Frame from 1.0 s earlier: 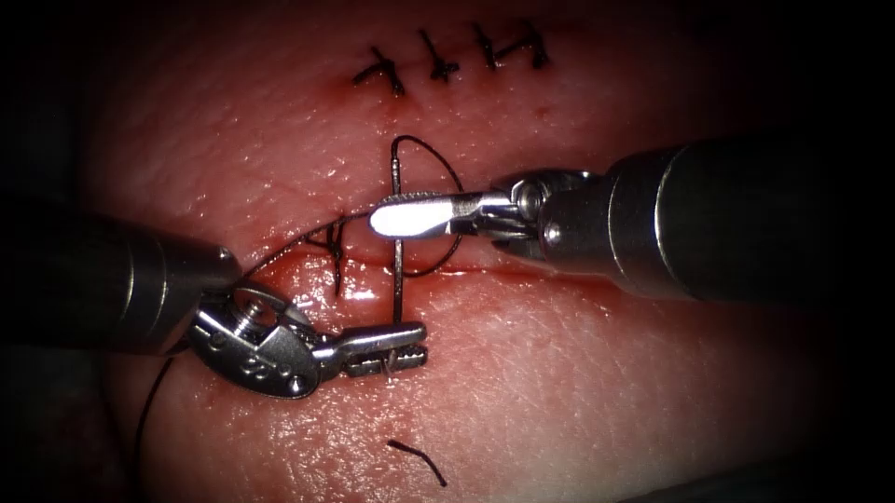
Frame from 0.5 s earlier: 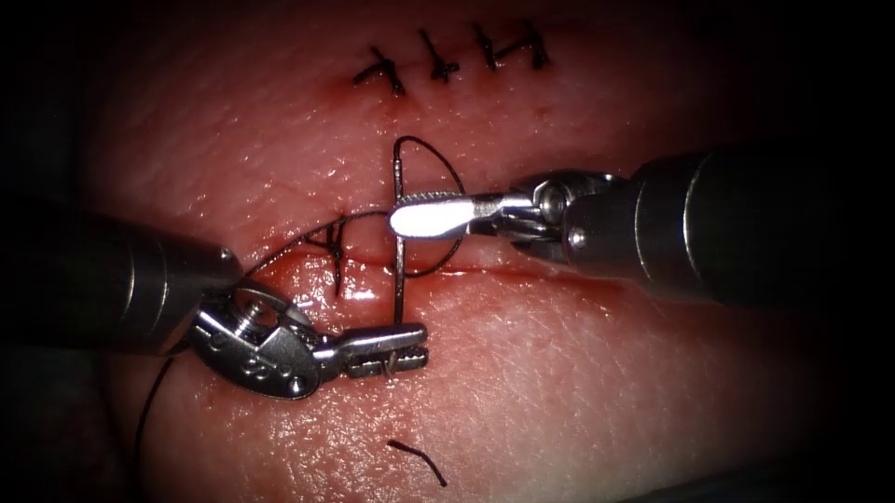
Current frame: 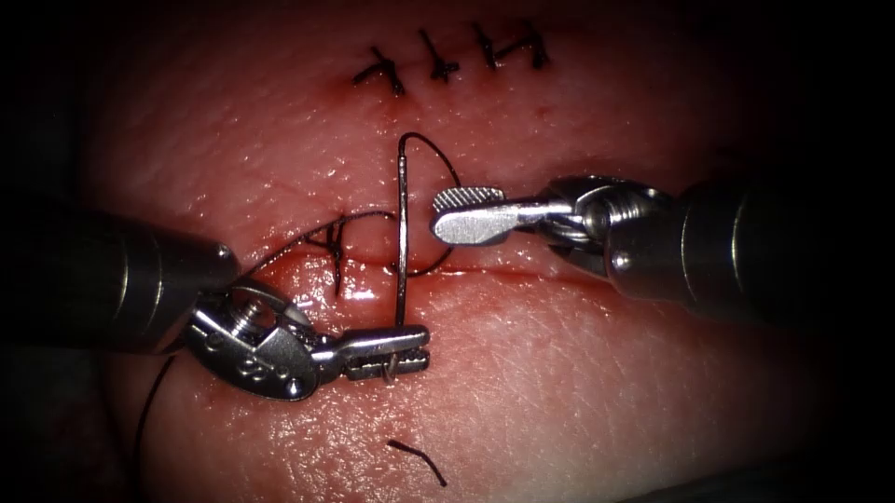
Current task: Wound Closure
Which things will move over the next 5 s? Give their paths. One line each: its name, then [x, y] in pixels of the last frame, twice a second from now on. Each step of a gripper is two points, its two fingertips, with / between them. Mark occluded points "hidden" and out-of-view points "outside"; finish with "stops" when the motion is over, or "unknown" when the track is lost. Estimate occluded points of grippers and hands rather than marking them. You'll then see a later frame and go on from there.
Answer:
curved suture needle: [401, 268] [404, 269] [406, 270] [408, 270] [405, 270] [421, 269] [438, 263] [454, 257] [455, 260] [453, 271] [443, 288]
black suture thread: [347, 261] [347, 260] [347, 259] [347, 258] [347, 258] [350, 258] [349, 258] [346, 258] [345, 259] [345, 261] [326, 265]
left gripper: [427, 334]/[428, 359] [430, 336]/[430, 361] [433, 338]/[433, 363] [435, 338]/[435, 363] [434, 338]/[434, 363] [401, 270]/[423, 391] [399, 276]/[415, 370] [406, 304]/[408, 334] [400, 304]/[400, 319] [393, 284]/[393, 297] [387, 266]/[388, 278]
right gripper: [434, 229]/[434, 203] [411, 235]/[413, 215] [388, 241]/[393, 227] [364, 248]/[370, 239] [357, 249]/[362, 241] [376, 248]/[379, 241] [394, 229]/[397, 219] [412, 206]/[415, 191] [417, 194]/[418, 176] [418, 197]/[419, 176] [408, 213]/[410, 191]

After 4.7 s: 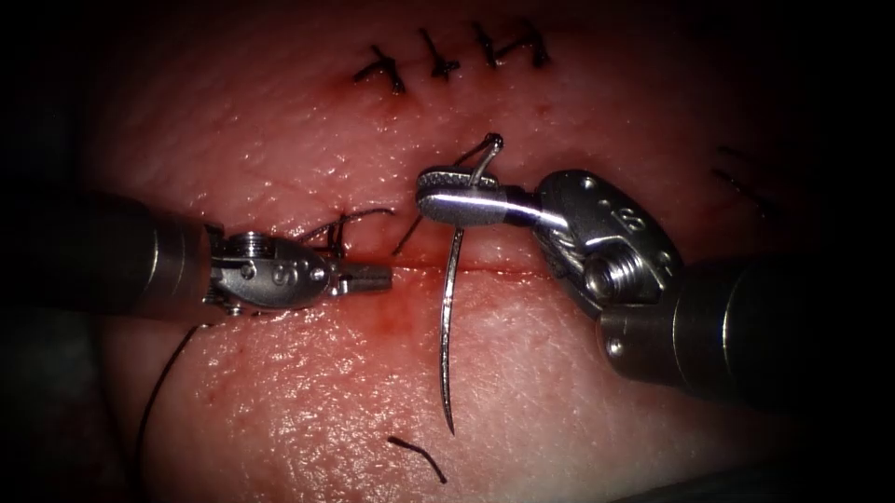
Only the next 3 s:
curved suture needle: [452, 277] [438, 296] [424, 314] [428, 286] [432, 259] [431, 228] [421, 195]
black suture thread: [344, 261] [314, 268] [284, 274] [281, 275] [277, 276] [278, 274] [284, 267]
left gripper: [392, 272]/[392, 285] [383, 262]/[385, 274] [375, 251]/[379, 263] [371, 254]/[375, 280] [367, 257]/[370, 297] [366, 259]/[368, 308] [367, 261]/[368, 310]
right gripper: [418, 201]/[420, 180] [401, 220]/[403, 198] [385, 239]/[387, 215] [389, 215]/[392, 189] [393, 191]/[397, 163] [394, 161]/[399, 132] [388, 124]/[395, 94]

